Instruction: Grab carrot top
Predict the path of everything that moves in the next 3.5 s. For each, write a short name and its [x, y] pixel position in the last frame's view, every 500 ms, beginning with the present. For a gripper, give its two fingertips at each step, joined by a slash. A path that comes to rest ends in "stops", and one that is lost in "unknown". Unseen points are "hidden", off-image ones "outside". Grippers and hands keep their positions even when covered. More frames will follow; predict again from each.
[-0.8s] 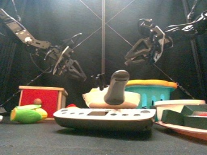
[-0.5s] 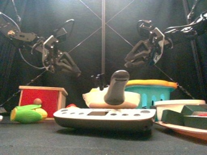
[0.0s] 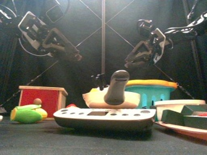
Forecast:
left gripper: [79, 60]/[81, 57] [93, 78]/[96, 75] [105, 85]/[109, 81] [110, 78]/[119, 77] [113, 82]/[125, 80] [113, 87]/[125, 84] [112, 89]/[124, 86] [112, 91]/[124, 88]
right gripper: [126, 67]/[125, 61] [128, 69]/[128, 64] [131, 70]/[130, 64] stops

